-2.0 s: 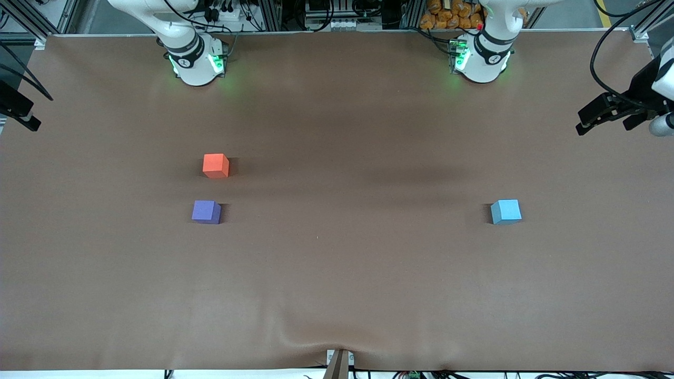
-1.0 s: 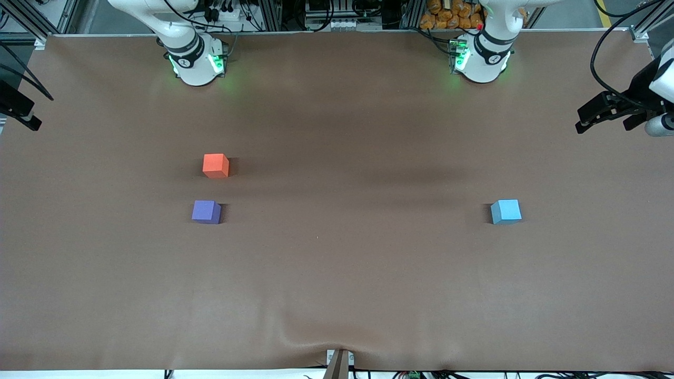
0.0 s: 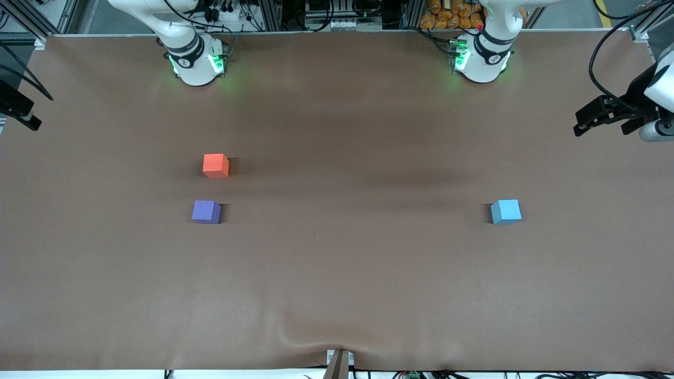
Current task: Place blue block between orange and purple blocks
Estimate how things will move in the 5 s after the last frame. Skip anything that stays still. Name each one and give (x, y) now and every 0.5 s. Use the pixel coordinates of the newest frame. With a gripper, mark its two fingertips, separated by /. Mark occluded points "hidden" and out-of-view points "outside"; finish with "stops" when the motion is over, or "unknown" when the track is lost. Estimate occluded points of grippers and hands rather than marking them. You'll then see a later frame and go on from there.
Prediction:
light blue block: (506, 212) (506, 212) (506, 212) (506, 212) (506, 212) (498, 213) (438, 208) (361, 200) (321, 198) (311, 190) (310, 189)
robot's left gripper: (577, 133)/(621, 131) (563, 161)/(604, 159) (524, 204)/(557, 203) (502, 212)/(530, 212) (496, 210)/(523, 209) (497, 210)/(514, 210) (437, 205)/(453, 209) (345, 183)/(362, 187) (310, 188)/(326, 193) (295, 179)/(321, 187) (305, 177)/(338, 182)
robot's right gripper: outside/(37, 127) outside/(37, 127) outside/(37, 127) outside/(37, 127) outside/(38, 127) outside/(38, 127) outside/(37, 127) outside/(37, 127) outside/(36, 127) outside/(38, 127) (32, 143)/(74, 145)

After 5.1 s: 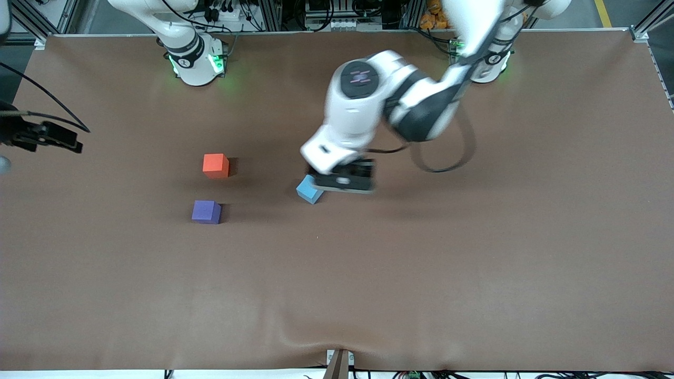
light blue block: (310, 188) (310, 188) (310, 188) (310, 188) (310, 188) (310, 188) (310, 189) (310, 189) (310, 190) (310, 192) (295, 192)
robot's left gripper: (317, 179)/(352, 183) (451, 211)/(488, 199) (557, 214)/(594, 200) (573, 196)/(612, 184) (569, 169)/(609, 158) (563, 162)/(604, 154) (564, 156)/(607, 150) (572, 150)/(616, 144) (563, 170)/(605, 164) (573, 172)/(615, 166) (573, 170)/(616, 164)
robot's right gripper: (36, 147)/(79, 148) (81, 152)/(121, 153) (140, 161)/(176, 167) (203, 173)/(236, 180) (239, 180)/(269, 188) (272, 186)/(299, 196) (287, 186)/(311, 199) (292, 186)/(315, 199) (298, 185)/(319, 196) (302, 187)/(316, 195) (295, 191)/(309, 199)

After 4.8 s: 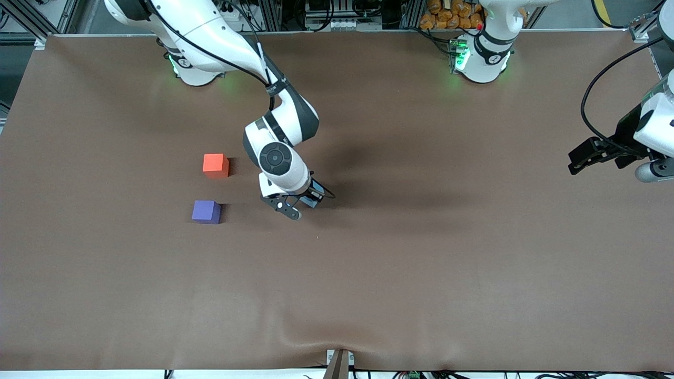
light blue block: (310, 193) (266, 189) (222, 186) (200, 184) (202, 184) (204, 183) (207, 184) (209, 185) stops
robot's left gripper: (573, 171)/(616, 165) (569, 170)/(612, 164) (569, 169)/(612, 164) (576, 155)/(621, 149) (580, 154)/(623, 148) (576, 145)/(620, 140) (576, 137)/(621, 132) (570, 130)/(616, 126) stops
robot's right gripper: (302, 190)/(315, 198) (257, 197)/(272, 203) (192, 192)/(210, 193) (191, 185)/(207, 184) (192, 185)/(208, 184) (195, 185)/(211, 184) (196, 187)/(212, 186) (198, 187)/(213, 187) (200, 188)/(216, 188) (203, 189)/(218, 188) (197, 186)/(223, 186)

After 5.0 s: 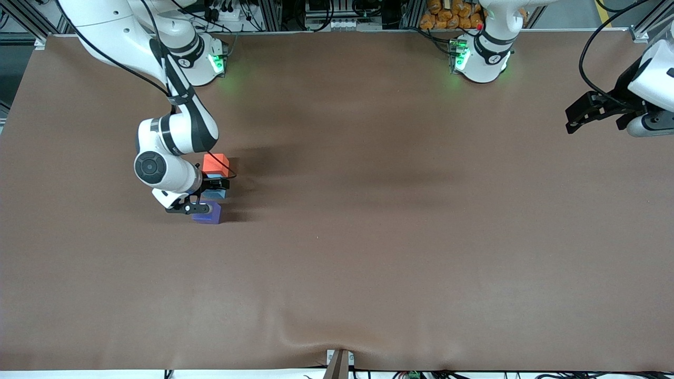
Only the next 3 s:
robot's left gripper: (570, 130)/(616, 126) (570, 130)/(617, 126) (571, 125)/(618, 121) (569, 120)/(615, 116) stops
robot's right gripper: (197, 187)/(223, 187) (189, 187)/(218, 189) (167, 212)/(201, 214) (106, 211)/(143, 217) (27, 152)/(75, 154) (9, 111)/(55, 115) (6, 111)/(51, 115)

